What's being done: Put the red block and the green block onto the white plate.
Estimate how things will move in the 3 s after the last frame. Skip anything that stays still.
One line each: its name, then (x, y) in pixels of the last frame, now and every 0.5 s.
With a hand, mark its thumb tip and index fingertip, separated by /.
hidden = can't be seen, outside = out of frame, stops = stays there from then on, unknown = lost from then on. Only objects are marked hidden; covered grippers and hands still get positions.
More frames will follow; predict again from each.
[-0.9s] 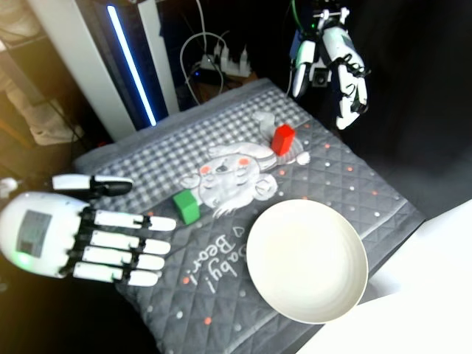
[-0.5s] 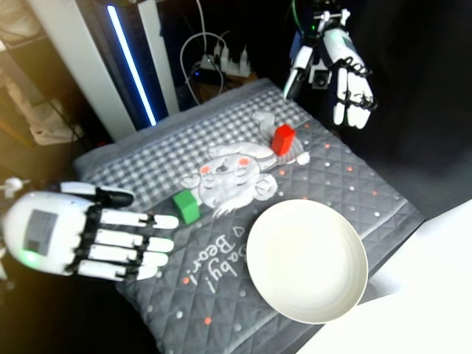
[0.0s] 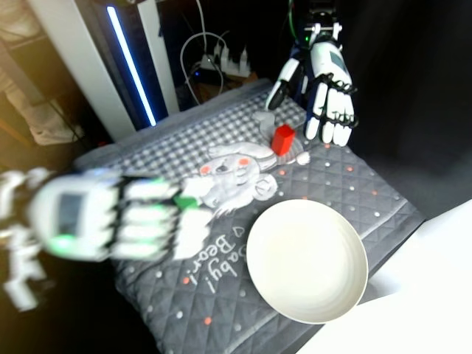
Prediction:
red block: (282, 139) (281, 139) (280, 138) (280, 138) (282, 136) (297, 156) (308, 212)
green block: (187, 206) (186, 206) (186, 206) (185, 205) (185, 204) (238, 203) (266, 232)
left robot hand: (177, 190)/(212, 185) (177, 192)/(212, 193) (177, 194)/(212, 202) (177, 197)/(212, 210) (176, 198)/(208, 211) (227, 200)/(263, 211) (263, 215)/(310, 235)
right robot hand: (270, 108)/(310, 138) (269, 115)/(301, 144) (267, 122)/(292, 151) (266, 129)/(282, 157) (270, 132)/(282, 155) (283, 153)/(302, 177) (289, 187)/(319, 227)

